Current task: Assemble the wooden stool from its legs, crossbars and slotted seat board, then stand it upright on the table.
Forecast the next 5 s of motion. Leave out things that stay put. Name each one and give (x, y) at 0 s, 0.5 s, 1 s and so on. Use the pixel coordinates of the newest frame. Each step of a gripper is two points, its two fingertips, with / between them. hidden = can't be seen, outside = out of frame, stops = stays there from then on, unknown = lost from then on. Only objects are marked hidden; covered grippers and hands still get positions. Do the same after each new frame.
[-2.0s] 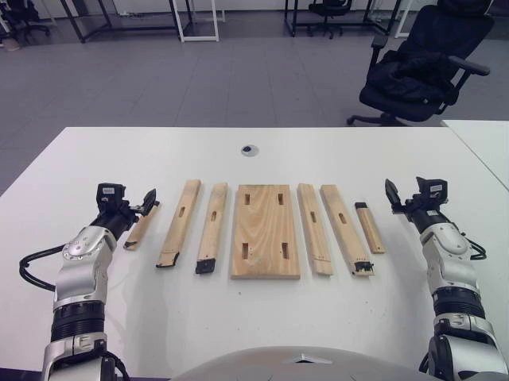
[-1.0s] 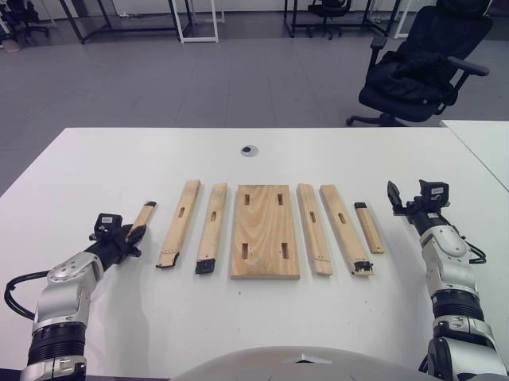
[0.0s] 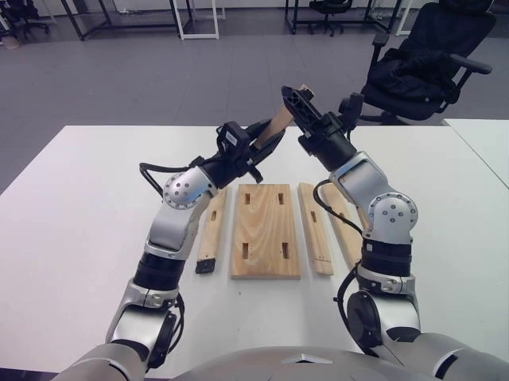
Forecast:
short wooden crossbar: (280, 121) (294, 139) (340, 200) (332, 199) (327, 204) (328, 204) (333, 202) (333, 202) (329, 166) (298, 181) (252, 178)
plain wooden leg: (315, 229) (315, 229) (315, 229) (315, 229) (320, 231) (325, 231) (328, 229) (328, 229) (313, 188) (279, 194) (225, 191)
wooden leg with frayed black tape: (347, 229) (347, 229) (346, 228) (343, 221) (350, 221) (352, 221) stops
left gripper: (273, 119)/(285, 129) (265, 127)/(279, 137) (227, 147)/(247, 158) (233, 150)/(253, 161) (235, 153)/(254, 164) (237, 154)/(256, 165) (239, 153)/(258, 164) (240, 153)/(259, 164) (251, 164)/(266, 165) (258, 171)/(268, 167) (211, 173)/(220, 166)
right gripper: (282, 87)/(304, 90) (294, 120)/(305, 123) (341, 185)/(351, 191) (333, 184)/(343, 189) (322, 190)/(333, 190) (316, 202)/(333, 198) (316, 216)/(337, 211) (320, 229)/(340, 222) (307, 197)/(326, 188) (281, 210)/(297, 194) (287, 227)/(303, 204)

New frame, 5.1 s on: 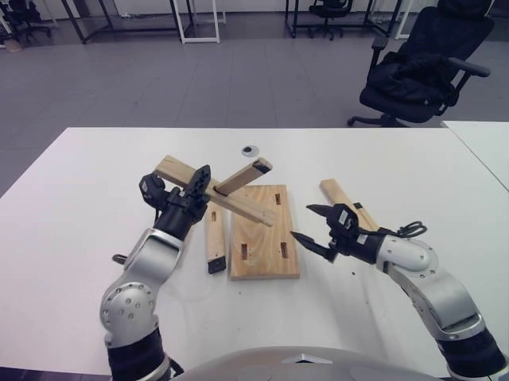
slotted wooden seat board: (263, 232) (263, 232) (262, 232) (261, 232) (269, 207) (267, 202) stops
short wooden crossbar: (243, 177) (238, 212) (247, 218) (257, 225) (268, 198) (267, 192) stops
plain wooden leg: (213, 190) (200, 216) (206, 212) (211, 209) (227, 186) (227, 181) stops
wooden leg with black tip: (215, 228) (215, 228) (214, 228) (213, 228) (212, 224) (211, 225) (211, 225) (211, 225) (193, 158) (202, 44) (263, 24)
left gripper: (199, 174)/(208, 165) (189, 196)/(203, 189) (197, 194)/(213, 189) (204, 192)/(223, 189) (217, 161)/(237, 160) (199, 121)/(236, 121) (178, 177)/(209, 185) (194, 224)/(217, 232) (174, 177)/(197, 182) (177, 72)/(207, 83) (232, 37)/(261, 62)
right gripper: (290, 231)/(306, 206) (301, 281)/(309, 252) (297, 276)/(308, 248) (294, 271)/(307, 245) (297, 258)/(311, 235) (294, 252)/(309, 230) (302, 254)/(317, 234) (301, 255)/(317, 235) (322, 187)/(336, 175) (340, 51)/(359, 51) (315, 0)/(339, 0)

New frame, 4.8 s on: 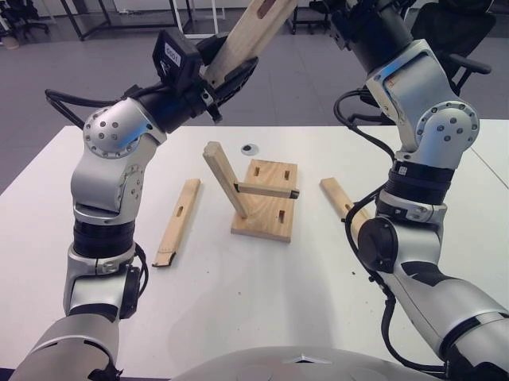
slotted wooden seat board: (266, 201) (266, 201) (266, 201) (268, 201) (275, 203) (285, 204) (291, 201) (293, 196) (292, 194) (291, 194) (288, 195)
short wooden crossbar: (266, 191) (266, 191) (266, 191) (269, 192) (281, 193) (296, 192) (303, 189) (301, 183) (299, 182) (299, 182) (288, 183)
plain wooden leg: (225, 179) (225, 179) (225, 179) (228, 180) (242, 185) (258, 189) (266, 184) (265, 179) (263, 175) (263, 172) (254, 168)
wooden leg with black tip: (256, 24) (274, 25) (358, 171) (334, 187) (337, 182) (341, 182) (344, 180) (344, 173) (341, 174) (339, 177) (325, 181)
left gripper: (228, 35)/(258, 58) (238, 41)/(264, 69) (165, 95)/(206, 118) (204, 191)/(230, 209) (220, 201)/(246, 222) (235, 197)/(260, 220) (241, 188)/(267, 210) (241, 181)/(268, 202) (212, 100)/(251, 121) (214, 46)/(257, 68) (229, 89)/(262, 106)
right gripper: (313, 0)/(342, 0) (317, 0)/(334, 0) (379, 141)/(389, 152) (353, 159)/(364, 168) (348, 150)/(363, 161) (345, 152)/(363, 162) (333, 166)/(355, 170) (322, 171)/(347, 172) (342, 121)/(365, 115) (352, 87)/(372, 78) (320, 126)/(335, 119)

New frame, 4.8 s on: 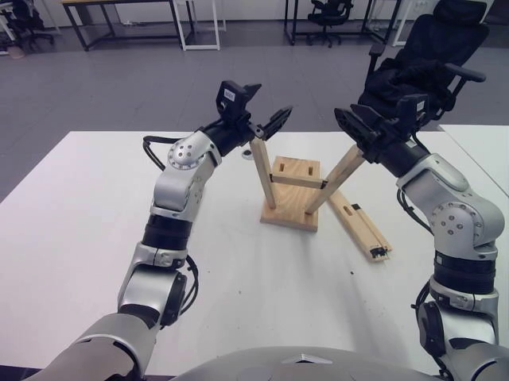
slotted wooden seat board: (292, 193) (282, 199) (278, 201) (276, 202) (274, 200) (270, 200) (263, 208) (272, 214) (276, 217) (280, 219) (282, 221)
short wooden crossbar: (298, 181) (272, 185) (261, 187) (257, 186) (252, 183) (245, 180) (227, 177) (235, 171) (240, 170) (256, 162) (274, 157)
plain wooden leg: (263, 170) (241, 165) (230, 164) (227, 164) (225, 161) (221, 157) (216, 156) (238, 147) (249, 145) (277, 144) (305, 146)
wooden leg with black tip: (337, 176) (306, 189) (293, 195) (288, 195) (282, 193) (269, 193) (238, 200) (225, 190) (221, 186) (229, 168) (241, 154)
left gripper: (262, 84)/(293, 106) (180, 95)/(215, 105) (215, 129)/(245, 145) (241, 163)/(262, 192) (232, 180)/(252, 206) (231, 190)/(252, 209) (206, 192)/(228, 211) (207, 185)/(226, 207) (205, 194)/(219, 222) (217, 194)/(234, 219) (221, 176)/(242, 197)
right gripper: (335, 109)/(352, 104) (297, 152)/(311, 141) (299, 168)/(310, 157) (320, 175)/(333, 165) (318, 179)/(331, 168) (303, 184)/(311, 172) (293, 215)/(296, 201) (314, 229)/(317, 212) (319, 204)/(326, 189) (313, 203)/(317, 188) (341, 188)/(351, 178)

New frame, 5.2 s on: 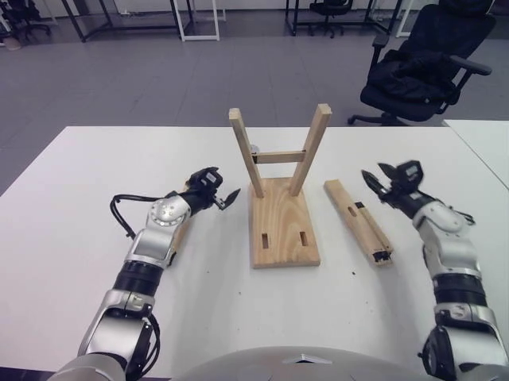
wooden leg with frayed black tape: (357, 221) (351, 223) (347, 223) stops
short wooden crossbar: (375, 227) (369, 229) (366, 229) (367, 230) (368, 231) (333, 147) (282, 148) (262, 152) (185, 177) (153, 196) (154, 198)
left gripper: (219, 168)/(240, 189) (197, 180)/(225, 195) (200, 182)/(228, 196) (203, 183)/(231, 198) (207, 183)/(234, 198) (261, 113)/(270, 110) (259, 112)/(284, 109) (252, 135)/(263, 131) (177, 164)/(186, 161) (145, 184)/(153, 180) (146, 188)/(154, 184)
right gripper: (362, 170)/(378, 164) (360, 220)/(375, 215) (353, 219)/(369, 214) (358, 222)/(374, 219) (360, 226)/(374, 222) (324, 147)/(336, 135) (269, 149)/(282, 135) (269, 154)/(283, 137) (279, 173)/(302, 151) (290, 183)/(312, 165) (289, 184)/(311, 166)

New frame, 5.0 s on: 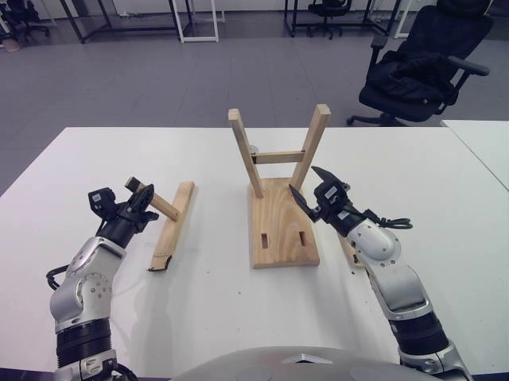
short wooden crossbar: (154, 198) (157, 199) (160, 199) (161, 199) (152, 199) (149, 200) (156, 201) (163, 202) stops
left gripper: (146, 188)/(154, 184) (149, 187)/(159, 184) (153, 186)/(164, 183) (154, 186)/(166, 183) (145, 187)/(155, 185) (140, 189)/(151, 187) (148, 192)/(165, 191) (157, 194)/(180, 194) (161, 205)/(187, 207) (152, 229)/(177, 236) (152, 233)/(172, 240)
right gripper: (289, 184)/(311, 166) (288, 188)/(308, 169) (286, 192)/(306, 172) (286, 196)/(304, 175) (287, 200)/(304, 178) (288, 202)/(303, 180) (288, 203)/(303, 181) (289, 204)/(302, 183) (290, 202)/(304, 181) (290, 207)/(304, 186) (303, 203)/(322, 187)

